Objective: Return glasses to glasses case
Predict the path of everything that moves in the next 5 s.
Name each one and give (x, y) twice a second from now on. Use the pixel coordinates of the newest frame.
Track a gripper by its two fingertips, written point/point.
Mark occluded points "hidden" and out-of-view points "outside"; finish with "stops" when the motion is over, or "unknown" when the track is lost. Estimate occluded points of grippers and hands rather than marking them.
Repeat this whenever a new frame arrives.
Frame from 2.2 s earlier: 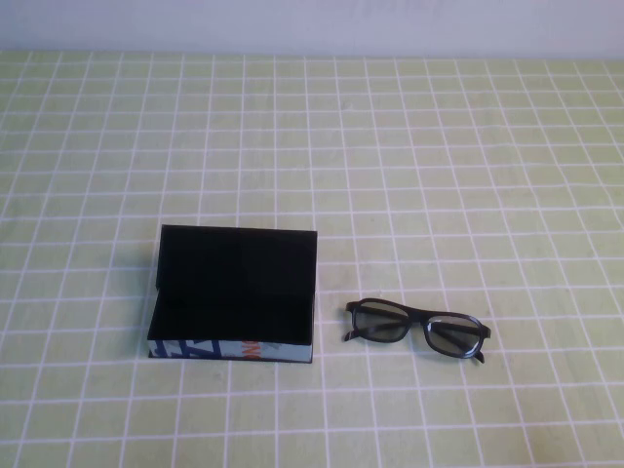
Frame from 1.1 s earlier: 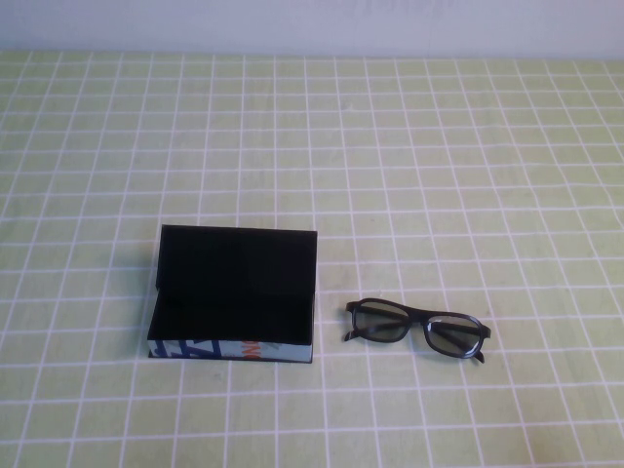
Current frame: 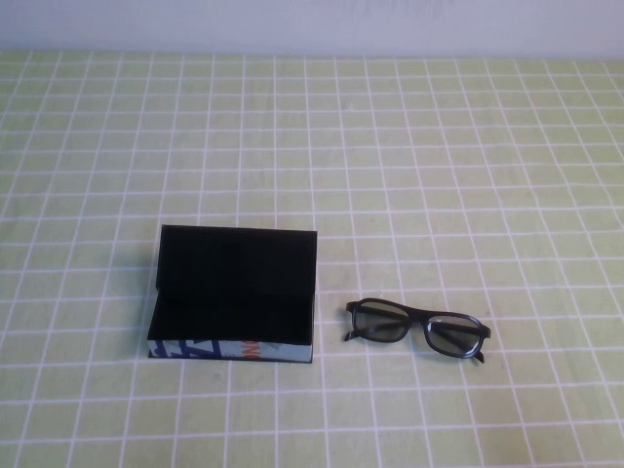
black-framed glasses: (417, 329) (417, 329) (417, 329) (417, 329) (417, 329) (417, 329) (418, 324) (421, 317) (422, 311) (335, 297) (261, 301)
robot's right gripper: outside outside (596, 384)/(596, 384) (477, 358)/(477, 358) (427, 324)/(432, 301) (413, 323)/(417, 293) (415, 327)/(419, 298) (418, 331)/(420, 310) (420, 322)/(421, 316) (338, 289)/(339, 282) (231, 307)/(230, 300)

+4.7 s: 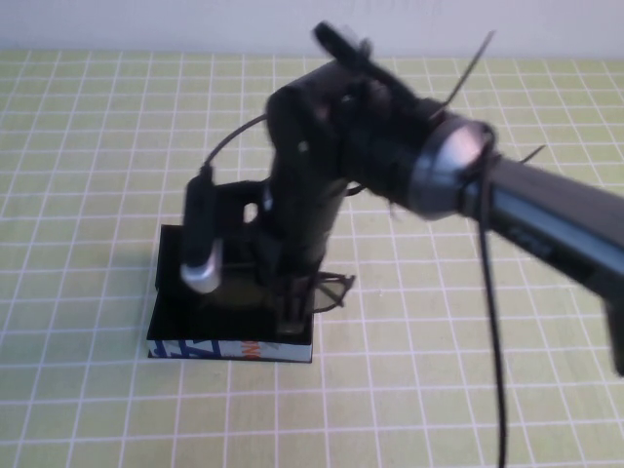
black-framed glasses: (278, 291) (250, 307) (236, 312) (234, 314) (234, 319) stops
robot's left gripper: outside outside outside outside outside outside outside outside outside (40, 407)/(40, 407) (163, 398)/(163, 398)
robot's right gripper: (276, 297)/(275, 290) (236, 314)/(236, 307) (239, 325)/(239, 318) (234, 318)/(234, 311) (234, 329)/(234, 322) (234, 334)/(235, 314) (255, 263)/(259, 239) (300, 204)/(300, 204) (322, 182)/(322, 182) (332, 165)/(332, 165) (326, 175)/(326, 175)

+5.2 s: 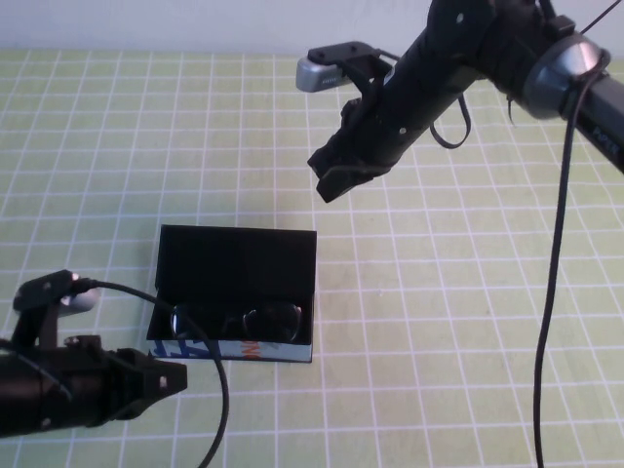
black glasses case: (234, 293) (234, 293) (234, 293) (234, 293) (234, 296) (232, 307) (229, 326) stops
robot's left gripper: (185, 377)/(185, 377) (193, 364)/(193, 364) (192, 366)/(192, 366) (187, 367)/(187, 367) (186, 367)/(186, 367) (187, 366)/(187, 366) (153, 329)/(153, 329) (56, 281)/(56, 281) outside outside outside
robot's right gripper: (325, 193)/(325, 193) (331, 198)/(331, 198) (325, 235)/(325, 235) (307, 246)/(307, 246) (300, 231)/(300, 231) (294, 262)/(294, 262) (280, 339)/(280, 339) (283, 344)/(283, 344) (331, 239)/(331, 239) (527, 285)/(527, 285) outside

